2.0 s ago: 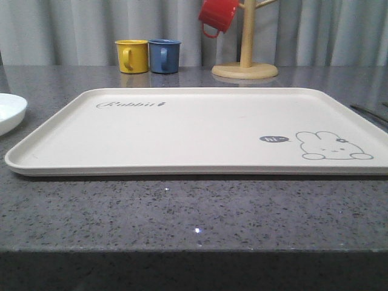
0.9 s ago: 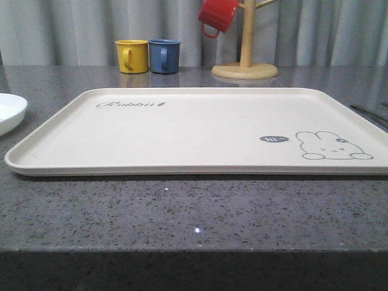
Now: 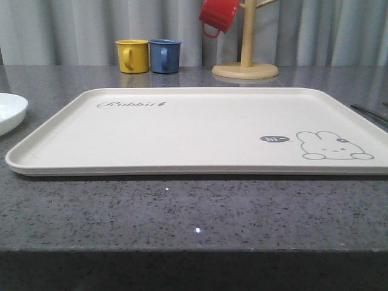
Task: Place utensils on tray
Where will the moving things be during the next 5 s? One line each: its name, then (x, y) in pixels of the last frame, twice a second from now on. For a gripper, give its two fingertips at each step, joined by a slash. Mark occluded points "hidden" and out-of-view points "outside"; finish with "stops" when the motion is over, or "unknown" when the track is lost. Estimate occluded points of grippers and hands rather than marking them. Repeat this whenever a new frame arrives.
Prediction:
white plate: (11, 113) (11, 113) (11, 113) (11, 113) (10, 103) (7, 82) (3, 61) (64, 20) (119, 85) (139, 115) (140, 119)
robot's left gripper: outside outside outside outside outside outside outside outside (181, 98)/(182, 99) (185, 106)/(198, 112) (137, 51)/(152, 53)

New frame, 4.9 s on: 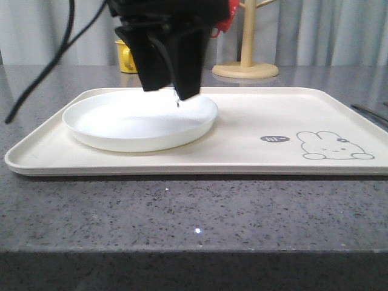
robot's left gripper: (165, 75)/(184, 81) outside outside outside outside stops
robot's right gripper: outside outside outside outside outside outside outside (386, 110)/outside (382, 117)/outside (386, 124)/outside outside

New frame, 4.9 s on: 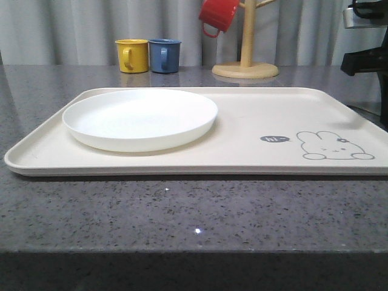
metal fork: (370, 114) (358, 94) (312, 99) (259, 124) (257, 129) stops
robot's right gripper: outside outside (285, 89)/(291, 90) (251, 110)/(256, 111) (249, 117)/(256, 118) (252, 73)/(281, 72) (370, 68)/outside outside outside outside outside

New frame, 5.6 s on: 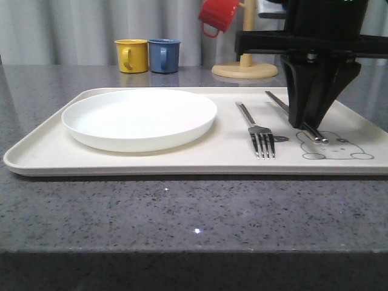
pair of metal chopsticks: (297, 118) (296, 129) stops
metal spoon: hidden hidden hidden hidden hidden hidden hidden hidden (366, 71) (359, 110) (354, 130)
robot's right gripper: (301, 119)/(315, 119) (300, 131)/(313, 131) (291, 116)/(328, 116) (355, 66)/outside outside outside outside outside (385, 55)/outside (353, 109)/(359, 109) (345, 127)/(351, 128)

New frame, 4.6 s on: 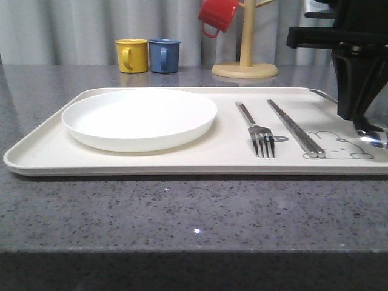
metal spoon: (358, 120) (353, 132) (352, 135) stops
robot's right gripper: (352, 112)/(358, 113) (344, 128)/(350, 128) (325, 94)/(357, 95) outside outside outside outside outside outside outside outside

